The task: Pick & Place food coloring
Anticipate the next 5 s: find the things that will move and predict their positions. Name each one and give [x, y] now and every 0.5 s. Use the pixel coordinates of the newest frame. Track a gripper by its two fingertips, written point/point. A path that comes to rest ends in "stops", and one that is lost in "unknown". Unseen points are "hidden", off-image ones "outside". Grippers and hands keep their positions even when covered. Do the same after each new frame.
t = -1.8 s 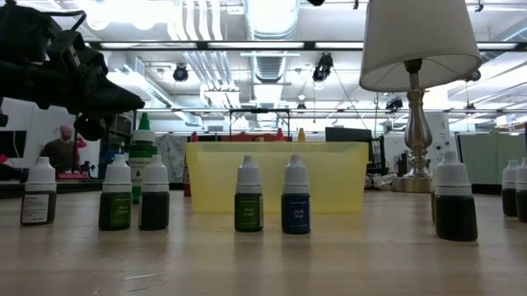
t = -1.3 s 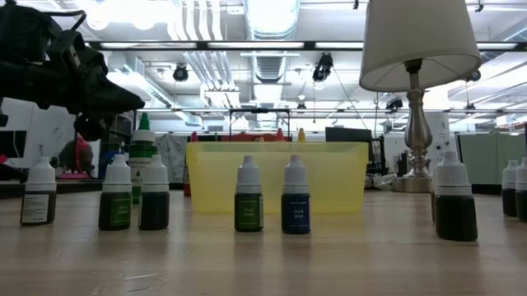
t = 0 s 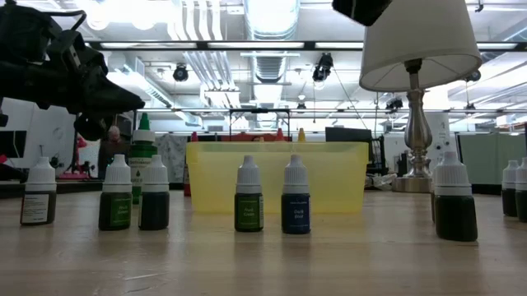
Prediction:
robot's right gripper: outside/[358, 20] [326, 42]/[320, 56] [281, 53]/[282, 66] [275, 57]/[278, 69] [284, 56]/[285, 70] [314, 59]/[312, 72] [365, 57]/[357, 73] [402, 65]/[391, 82] [443, 24]/[417, 49] [476, 56]/[445, 77] [488, 107]/[468, 120]

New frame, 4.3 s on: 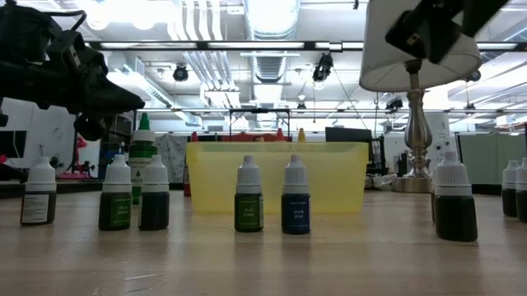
small food coloring bottle: [512, 190] [512, 190] [512, 190] [512, 190] [512, 190] [512, 190] [513, 187] [499, 161] [459, 109] [400, 87] [339, 101]
robot's right gripper: [467, 38]/[437, 61] [479, 92]/[454, 107] [507, 134]/[489, 143] [513, 154]/[497, 160] [517, 177]/[499, 181] [525, 192]/[507, 194] [522, 192]/[515, 193] [521, 168]/[514, 171] [476, 100]/[470, 105] [400, 89]/[396, 94] [332, 96]/[330, 100]

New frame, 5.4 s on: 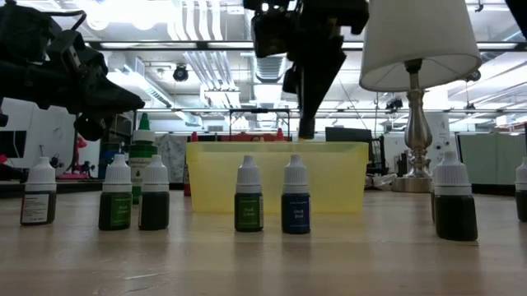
small food coloring bottle: [307, 116] [302, 148] [290, 156] [286, 155] [285, 178] [282, 184] [280, 188] [280, 188] [280, 188] [280, 188] hidden
robot's right gripper: [309, 117]/[307, 120] [302, 144]/[301, 146] [289, 146]/[288, 148] [284, 143]/[284, 145] [283, 166]/[283, 167] [276, 174]/[275, 174] [277, 180]/[276, 180] [275, 180]/[274, 181] [278, 181]/[276, 182] [278, 181]/[276, 182] [275, 164]/[273, 166]

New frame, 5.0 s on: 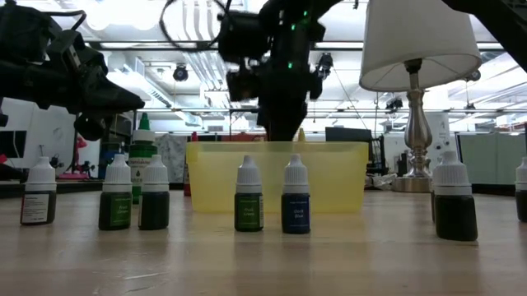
robot's right gripper: [275, 160]/[273, 162] [290, 98]/[287, 104] outside/[324, 14] outside outside outside/[520, 17] outside outside outside/[515, 166] outside/[515, 180] outside/[521, 186]

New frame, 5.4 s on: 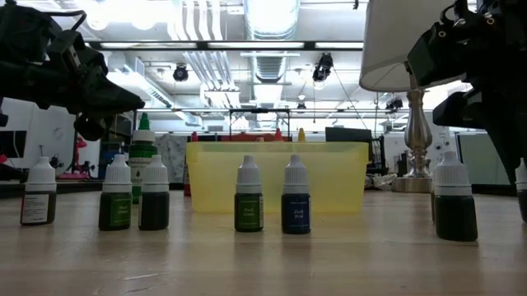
small food coloring bottle: [525, 192] [479, 125] [405, 76] [372, 59] [349, 61] [335, 107] [317, 139] [311, 153] [309, 164] [306, 175] [308, 184]
robot's right gripper: outside [483, 118]/[476, 122] [404, 64]/[401, 69] [367, 44]/[365, 49] [350, 53]/[348, 58] [337, 99]/[335, 101] [315, 130]/[313, 131] [307, 153]/[305, 153] [300, 163]/[298, 163] [299, 166]/[297, 167] [301, 175]/[299, 175]

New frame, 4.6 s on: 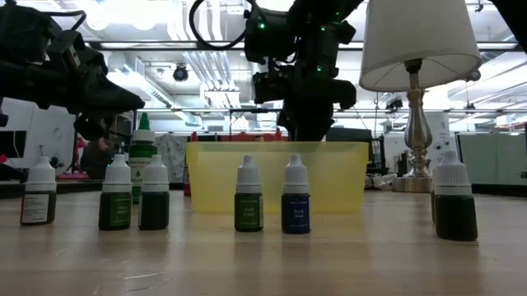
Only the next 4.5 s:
small food coloring bottle: [306, 176] [309, 186] [308, 187] [308, 187] hidden hidden hidden hidden hidden hidden
robot's right gripper: [298, 167]/[296, 167] [302, 177]/[301, 177] [300, 176]/[297, 176] [300, 176]/[297, 176] [304, 151]/[300, 152] [330, 90]/[321, 97] [379, 30]/[357, 49] outside/[405, 20] outside/[452, 21] outside/[522, 34]

